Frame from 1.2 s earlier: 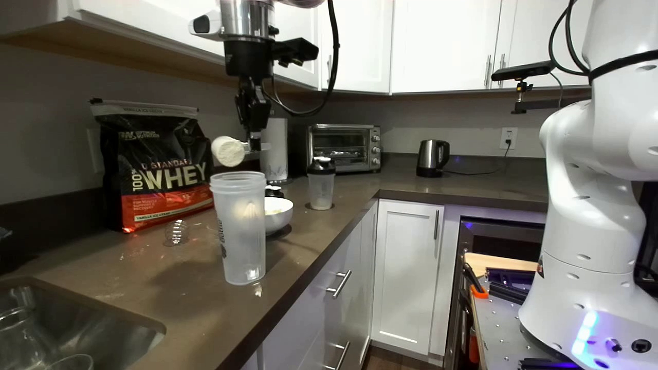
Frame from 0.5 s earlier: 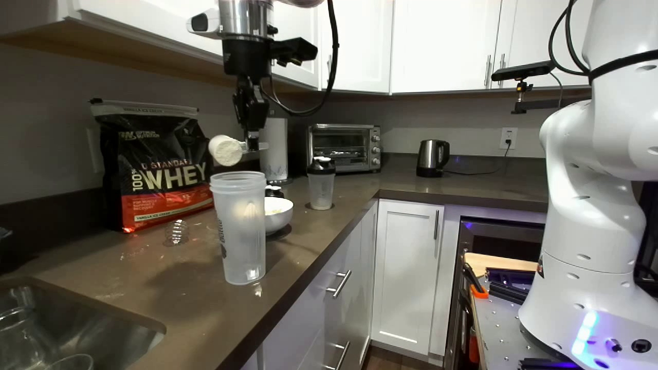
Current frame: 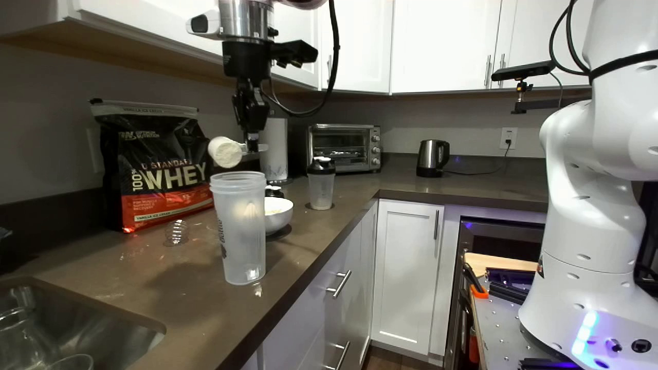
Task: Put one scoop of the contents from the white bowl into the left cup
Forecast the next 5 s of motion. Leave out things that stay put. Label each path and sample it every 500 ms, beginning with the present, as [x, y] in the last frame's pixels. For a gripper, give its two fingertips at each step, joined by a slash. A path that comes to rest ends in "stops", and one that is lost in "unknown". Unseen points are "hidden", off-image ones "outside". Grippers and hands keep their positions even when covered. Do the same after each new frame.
cream-colored protein powder portion: [227, 153] [228, 154] [230, 155] [230, 155] [230, 156] [230, 157] [231, 158] [234, 161] [236, 186] [243, 269] [243, 270]

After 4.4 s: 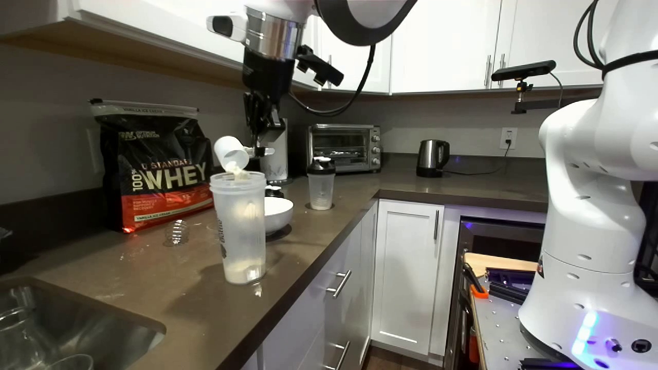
translucent plastic scoop: [236, 152] [236, 151] [236, 150] [244, 151] [259, 161] [270, 176] [274, 185] [276, 190] hidden hidden hidden
gripper: [257, 154]/[258, 155] [257, 153]/[258, 154] [257, 150]/[257, 152] [264, 151]/[265, 152] [277, 159]/[278, 160] [285, 177]/[286, 178] [286, 185]/[286, 186] [288, 190]/[288, 191] [291, 194]/[291, 195] [288, 186]/[285, 194] [278, 157]/[272, 169]

